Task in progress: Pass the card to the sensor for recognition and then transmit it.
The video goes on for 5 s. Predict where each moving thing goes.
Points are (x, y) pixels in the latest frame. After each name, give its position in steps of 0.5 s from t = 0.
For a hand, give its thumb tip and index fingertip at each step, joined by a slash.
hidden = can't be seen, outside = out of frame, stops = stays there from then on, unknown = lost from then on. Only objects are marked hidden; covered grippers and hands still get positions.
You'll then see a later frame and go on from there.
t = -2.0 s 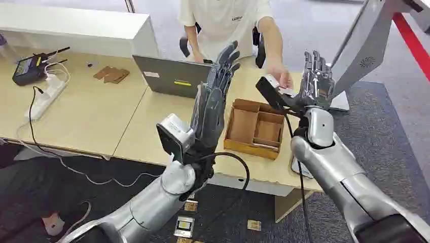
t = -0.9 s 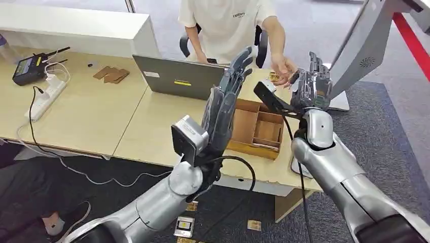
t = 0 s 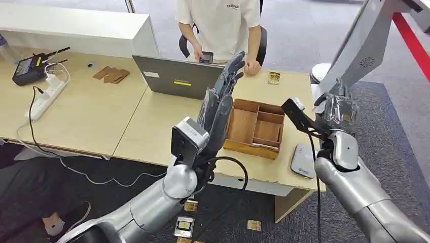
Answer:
white card: (320, 107) (325, 117) (326, 132) (325, 143) (325, 153) (325, 160) (325, 161) (326, 158) (331, 143) (334, 109) (316, 74)
left robot hand: (228, 97)/(243, 52) (219, 95)/(234, 51) (216, 95)/(230, 50) (216, 96)/(229, 52) (215, 97)/(228, 53) (215, 97)/(228, 54) (215, 97)/(228, 54) (216, 98)/(229, 55) (219, 98)/(233, 56) (223, 101)/(239, 57) (233, 103)/(251, 58)
right robot hand: (320, 111)/(316, 103) (324, 120)/(319, 113) (325, 135)/(320, 128) (325, 146)/(320, 139) (325, 157)/(320, 150) (325, 164)/(321, 157) (325, 164)/(321, 158) (326, 161)/(322, 155) (330, 147)/(326, 141) (332, 114)/(325, 107) (316, 80)/(310, 70)
human hand on the right: (246, 66)/(249, 72) (245, 66)/(249, 72) (245, 66)/(249, 72) (245, 66)/(249, 72) (245, 66)/(249, 72) (245, 66)/(249, 72) (245, 66)/(249, 72) (245, 66)/(249, 72) (245, 66)/(249, 72) (266, 70)/(263, 73) (291, 62)/(297, 70)

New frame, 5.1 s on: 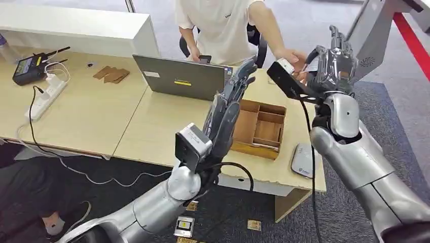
white card: (311, 67) (293, 75) (274, 76) (254, 76) (243, 75) (244, 74) stops
left robot hand: (235, 103)/(254, 58) (238, 103)/(258, 57) (236, 103)/(254, 58) (233, 102)/(248, 60) (228, 100)/(240, 59) (219, 96)/(231, 53) (217, 95)/(230, 52) (217, 96)/(230, 52) (218, 97)/(233, 53) (221, 99)/(236, 54) (222, 100)/(238, 55)
right robot hand: (312, 73)/(306, 62) (297, 79)/(291, 69) (296, 85)/(292, 68) (298, 90)/(296, 66) (294, 101)/(292, 72) (276, 127)/(273, 97) (265, 141)/(264, 108) (259, 149)/(258, 116) (257, 153)/(257, 119) (260, 155)/(262, 121) (263, 156)/(266, 122)
human hand on the right: (296, 60)/(305, 68) (288, 69)/(287, 79) (272, 70)/(271, 78) (253, 68)/(256, 74) (241, 67)/(245, 71) stops

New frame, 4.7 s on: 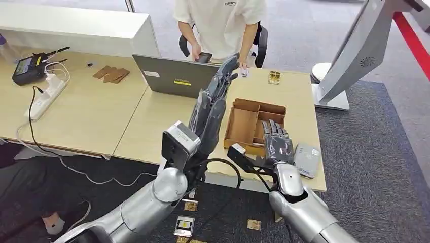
left robot hand: (222, 99)/(237, 54) (223, 100)/(238, 55) (223, 100)/(238, 55) (224, 101)/(239, 56) (224, 102)/(241, 57) (226, 103)/(243, 57) (226, 103)/(243, 58) stops
right robot hand: (261, 156)/(264, 122) (263, 156)/(267, 121) (265, 156)/(270, 120) (266, 156)/(272, 119) (267, 155)/(272, 117) (266, 156)/(271, 118) (265, 157)/(269, 120) (260, 161)/(263, 125) (259, 162)/(260, 127) (262, 161)/(265, 126) (266, 161)/(270, 126)

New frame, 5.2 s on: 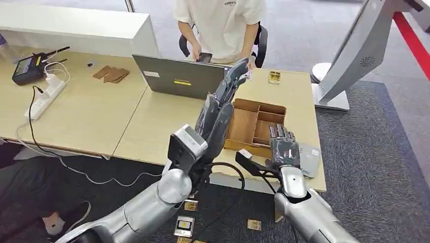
gold-brown card: (266, 143) (266, 143) (267, 144) (267, 144) (271, 142) (284, 126) (284, 125) (290, 100) (288, 67) (288, 68) (282, 72)
left robot hand: (230, 104)/(247, 58) (229, 104)/(247, 58) (232, 105)/(249, 61) (236, 107)/(255, 63) (241, 105)/(259, 62) (242, 104)/(259, 62) (243, 105)/(261, 64) (249, 109)/(267, 68) (257, 113)/(277, 71) (261, 115)/(279, 74) (251, 113)/(266, 70)
right robot hand: (267, 160)/(271, 127) (269, 155)/(271, 136) (270, 148)/(271, 137) (270, 148)/(271, 137) (274, 144)/(275, 132) (286, 129)/(289, 113) (287, 128)/(290, 112) (293, 103)/(298, 87) (293, 71)/(298, 52) (295, 74)/(300, 53) (291, 89)/(306, 69)
human hand on the right: (245, 66)/(250, 70) (245, 66)/(250, 70) (242, 66)/(247, 70) (239, 65)/(245, 69) (239, 64)/(244, 68) (241, 53)/(249, 59) (266, 80)/(266, 91) (281, 85)/(291, 92) (280, 67)/(287, 72) (285, 68)/(293, 69) (281, 69)/(288, 72)

